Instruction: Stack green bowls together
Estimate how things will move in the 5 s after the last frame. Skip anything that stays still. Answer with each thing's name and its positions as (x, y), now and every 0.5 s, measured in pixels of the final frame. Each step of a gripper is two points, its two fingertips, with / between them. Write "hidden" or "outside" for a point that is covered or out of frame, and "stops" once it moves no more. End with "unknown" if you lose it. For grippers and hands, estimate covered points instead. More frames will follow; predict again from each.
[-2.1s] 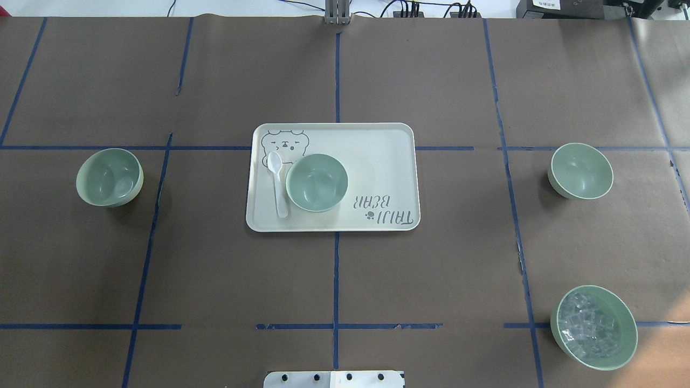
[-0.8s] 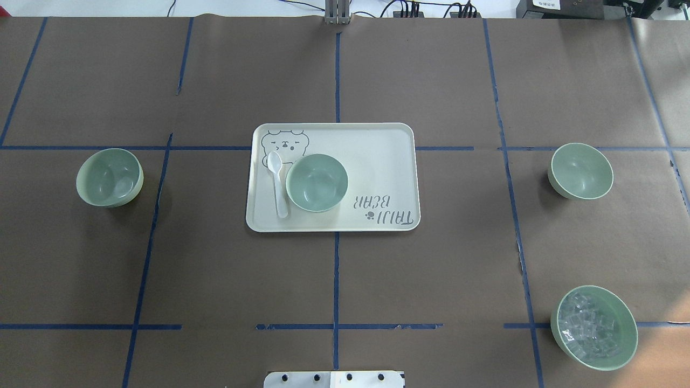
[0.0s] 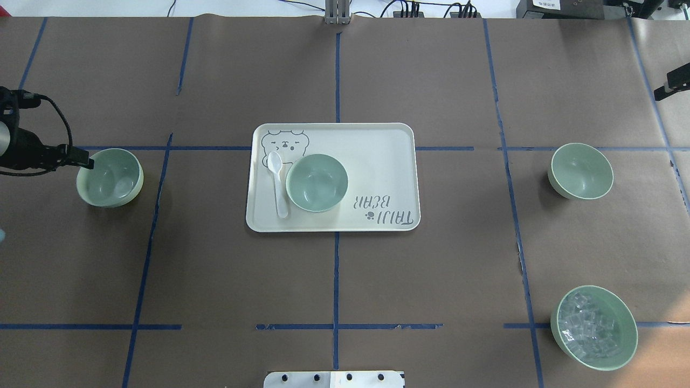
green bowl: (110, 178) (110, 178) (112, 180) (124, 165) (150, 133) (174, 120) (196, 118) (230, 126) (254, 132) (291, 156) (311, 176)
green bowl: (580, 171) (580, 171) (580, 171) (580, 171) (580, 171) (580, 171) (580, 171) (581, 171) (585, 167) (594, 130) (584, 114)
robot's left gripper: (56, 166)/(91, 165) (75, 179)/(104, 179) (89, 182)/(93, 182) (91, 172)/(93, 172) (123, 139)/(125, 139) (148, 125)/(150, 124) (183, 137)/(185, 136) (199, 138)/(201, 137) (225, 145)/(227, 144) (262, 169)/(264, 168) (283, 190)/(285, 189)
robot's right gripper: (656, 97)/outside (615, 93)/(652, 100) (588, 95)/(626, 103) (566, 109)/(604, 115) (569, 134)/(604, 138) (585, 153)/(620, 156) (586, 169)/(621, 171) (591, 177)/(611, 177) (606, 170)/(607, 170) (611, 139)/(612, 140) (600, 123)/(602, 124)

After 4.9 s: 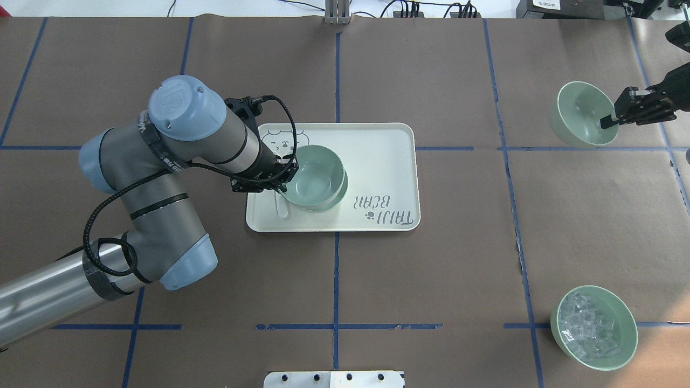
green bowl: (584, 114) (581, 110) (580, 108) (551, 101) (439, 104) (367, 138) (333, 158) (320, 164) (316, 169) (317, 172) (317, 175)
robot's left gripper: (281, 188)/(283, 187) (288, 186)/(289, 185) (283, 185)/(293, 182) (261, 172)/(299, 159) (220, 142)/(260, 132) (172, 127)/(214, 123) (162, 127)/(204, 123) (160, 128)/(202, 124) (158, 129)/(200, 126) (157, 129)/(199, 126) (149, 123)/(191, 120)
robot's right gripper: (601, 125)/(603, 125) (598, 121)/(599, 122) (597, 120)/(598, 120) (567, 108)/(568, 109) (462, 115)/(464, 115) (383, 146)/(385, 147) (361, 166)/(363, 166) (347, 168)/(349, 168) (343, 169)/(345, 169) (331, 162)/(365, 165) (364, 139)/(404, 143)

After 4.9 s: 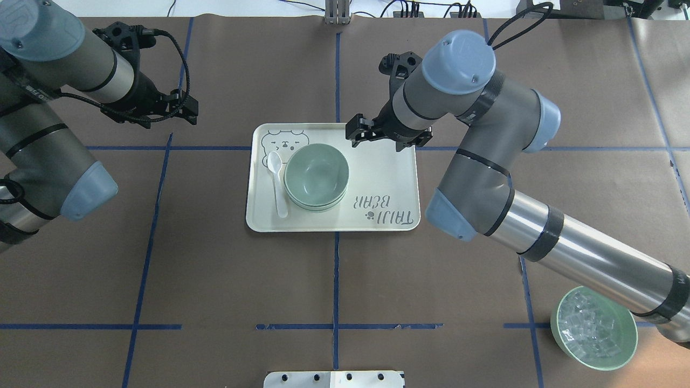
robot's left gripper: (151, 124)/(193, 121) (110, 112)/(154, 112) (4, 105)/(48, 112) outside outside outside stops
robot's right gripper: (355, 143)/(395, 147) (441, 125)/(479, 124) (559, 131)/(594, 122) (663, 148)/outside outside outside outside outside stops

